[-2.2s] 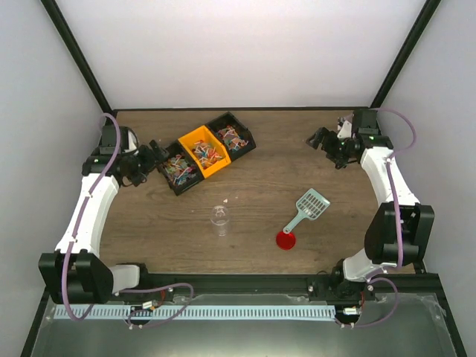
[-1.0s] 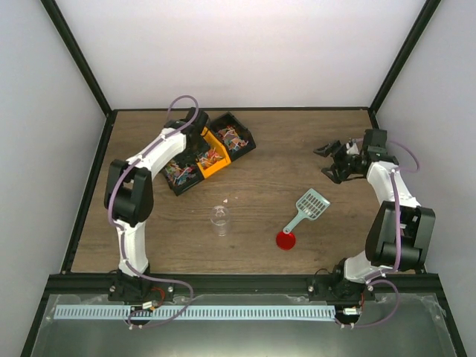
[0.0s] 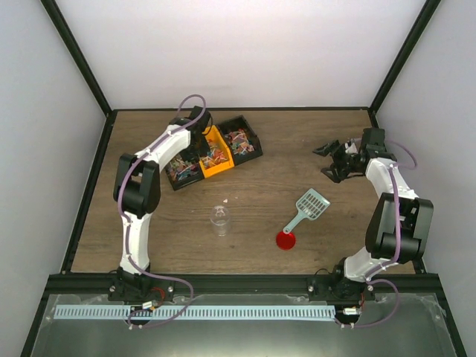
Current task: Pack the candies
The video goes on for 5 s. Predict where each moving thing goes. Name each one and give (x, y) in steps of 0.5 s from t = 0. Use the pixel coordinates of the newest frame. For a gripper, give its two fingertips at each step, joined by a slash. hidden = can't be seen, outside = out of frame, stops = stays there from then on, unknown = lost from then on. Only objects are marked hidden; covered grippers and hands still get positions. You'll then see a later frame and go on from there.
light blue slotted scoop: (308, 209) (308, 209) (308, 209) (308, 209) (308, 209) (304, 208) (297, 186) (275, 182) (253, 182) (253, 181) (256, 178)
robot's left gripper: (192, 156)/(197, 154) (199, 154)/(205, 153) (195, 153)/(218, 150) (194, 141)/(219, 135) (196, 144)/(220, 139) (199, 145)/(224, 140) (223, 139)/(241, 133) (244, 143)/(260, 141) (243, 156)/(254, 155) (246, 155)/(251, 155) (251, 158)/(252, 158)
robot's right gripper: (314, 151)/(322, 170) (312, 158)/(316, 176) (316, 166)/(323, 183) (326, 195)/(334, 208) (324, 205)/(330, 214) (317, 207)/(319, 209) (313, 188)/(314, 189) (267, 168)/(268, 168) (262, 170)/(263, 170) stops

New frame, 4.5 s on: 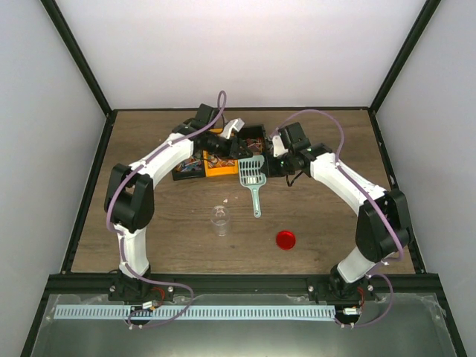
light blue slotted scoop: (253, 181) (256, 178) (259, 175) (263, 166) (268, 144) (268, 128) stops
robot's left gripper: (246, 156)/(251, 155) (251, 158)/(252, 157) (250, 159)/(250, 159) (254, 147)/(254, 147) (254, 127)/(254, 127) (251, 113)/(251, 113) (247, 110)/(247, 110) (245, 110)/(245, 110) (244, 113)/(244, 113) (244, 112)/(244, 112) (239, 117)/(247, 110)
robot's right gripper: (262, 170)/(262, 170) (261, 171)/(262, 171) (259, 167)/(268, 168) (281, 141)/(300, 154) (296, 129)/(300, 143) (293, 132)/(294, 142) (282, 132)/(283, 139) (281, 133)/(281, 136) stops

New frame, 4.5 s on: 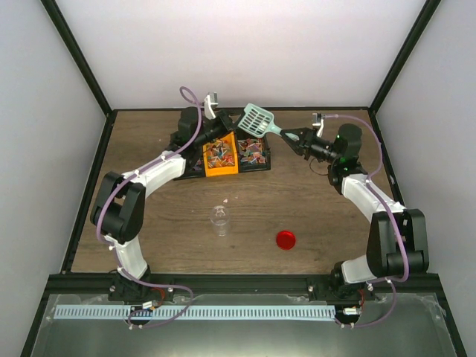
light blue slotted scoop: (265, 123) (266, 126) (266, 129) (267, 132) (267, 134) (267, 136) (267, 140) (267, 142) (268, 143) (274, 145) (277, 148)
robot's left gripper: (244, 112)/(244, 112) (239, 117)/(246, 110) (202, 126)/(214, 115) (180, 140)/(195, 135) (169, 149)/(187, 146) (158, 147)/(172, 144) (166, 151)/(167, 150) (164, 156)/(172, 154) (172, 163)/(174, 163) (179, 176)/(181, 175) (178, 186)/(186, 182)
robot's right gripper: (281, 132)/(281, 134) (281, 133)/(281, 134) (283, 133)/(283, 135) (283, 139)/(283, 141) (282, 140)/(283, 141) (282, 142)/(283, 144) (282, 146)/(283, 147) (282, 147)/(283, 148) (282, 148)/(283, 150) (287, 154)/(287, 156) (288, 147)/(289, 149)

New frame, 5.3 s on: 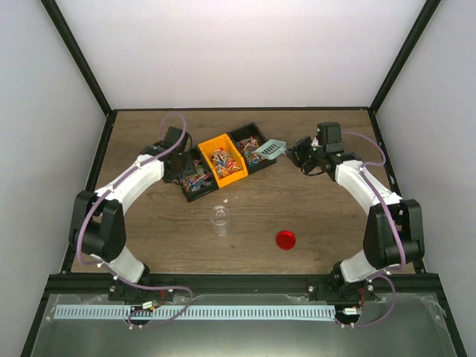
black and orange candy bin set: (224, 161) (224, 161) (224, 161) (227, 158) (231, 155) (233, 156) (236, 158) (239, 160) stops
light blue slotted scoop: (276, 150) (273, 151) (271, 153) (273, 156) (275, 147) (276, 134) (277, 126) (278, 131) (279, 138) (279, 142) (279, 144)
robot's left gripper: (175, 173)/(191, 169) (198, 123)/(216, 127) (204, 137)/(215, 142) (209, 139)/(213, 140) (211, 140)/(214, 141) (214, 143)/(215, 143) (218, 146)/(219, 146) (224, 148)/(225, 149) stops
robot's right gripper: (286, 151)/(287, 153) (284, 152)/(285, 154) (281, 151)/(282, 153) (284, 164)/(286, 166) (285, 150)/(286, 152) (285, 135)/(286, 137) (284, 125)/(286, 127) (285, 134)/(286, 136) (286, 136)/(288, 137) (288, 144)/(290, 146) (286, 142)/(287, 144)

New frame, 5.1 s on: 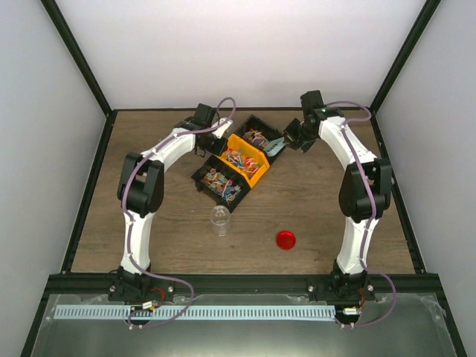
light blue slotted scoop: (279, 144) (273, 142) (267, 139) (269, 138) (266, 137) (264, 136) (265, 139) (269, 139) (274, 139) (270, 138) (264, 138)
robot's right gripper: (285, 143)/(287, 144) (276, 142)/(278, 143) (268, 141)/(269, 142) (277, 139)/(279, 141) (270, 139)/(272, 141) (266, 139)/(267, 141) (268, 142)/(269, 143) (272, 137)/(274, 139) (277, 140)/(279, 142) (268, 142)/(270, 144) (264, 142)/(265, 144)

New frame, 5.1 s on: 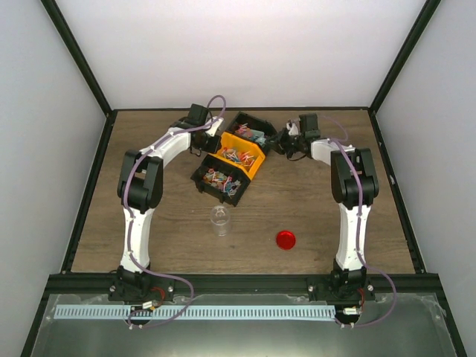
light blue slotted scoop: (264, 138) (264, 140) (263, 142) (263, 141) (263, 141) (266, 142) (269, 141) (269, 139) (268, 138) (268, 136) (273, 134)
robot's right gripper: (264, 143)/(265, 145) (267, 148)/(267, 149) (268, 149)/(268, 151) (268, 149)/(268, 150) (268, 151)/(268, 152) (271, 151)/(271, 152) (268, 159)/(270, 163) (271, 157)/(274, 161) (274, 154)/(275, 155) (275, 152)/(276, 153) (280, 151)/(282, 152)

